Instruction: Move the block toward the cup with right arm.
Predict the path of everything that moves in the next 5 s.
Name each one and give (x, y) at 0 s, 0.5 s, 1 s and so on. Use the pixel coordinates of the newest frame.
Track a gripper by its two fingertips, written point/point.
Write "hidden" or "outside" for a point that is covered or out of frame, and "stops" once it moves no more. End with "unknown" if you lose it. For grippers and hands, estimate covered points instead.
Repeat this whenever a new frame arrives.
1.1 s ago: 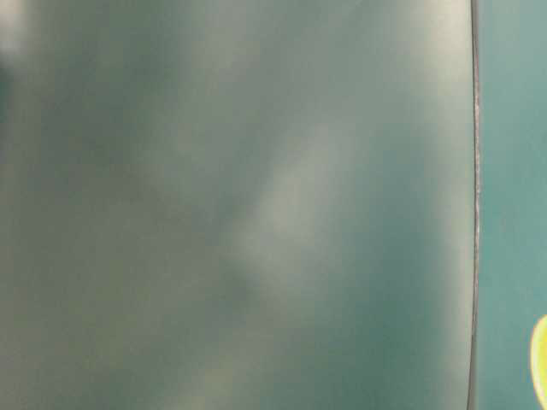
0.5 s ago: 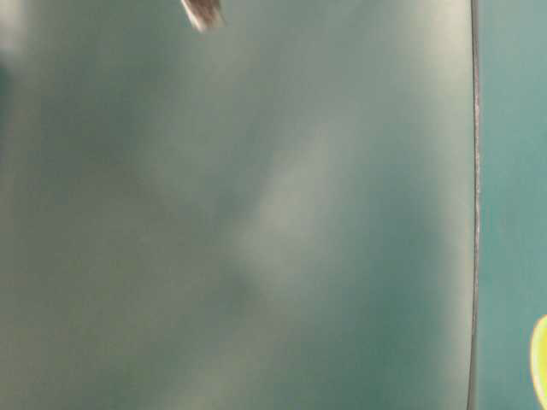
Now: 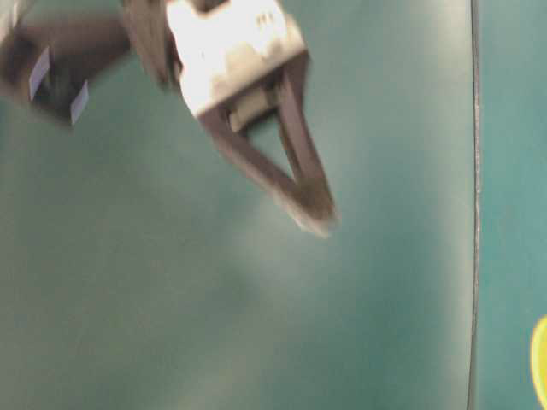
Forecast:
robot's right gripper: (311, 220)/(306, 224) outside outside outside outside outside outside outside outside outside outside

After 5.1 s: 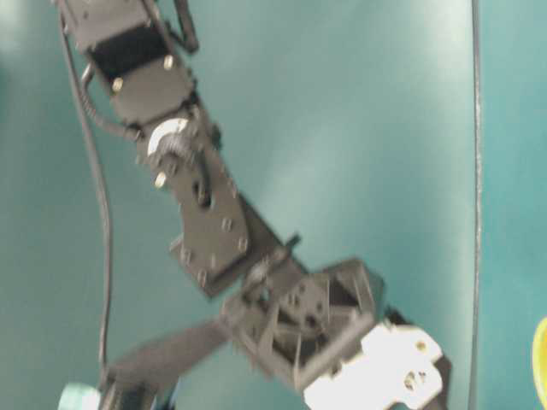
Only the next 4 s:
orange block: hidden (462, 366) (449, 366) (422, 366) (406, 366) stops
robot's right gripper: outside (444, 402)/(428, 367) (424, 389)/(413, 355) (392, 388)/(386, 355) (383, 388)/(379, 354) stops

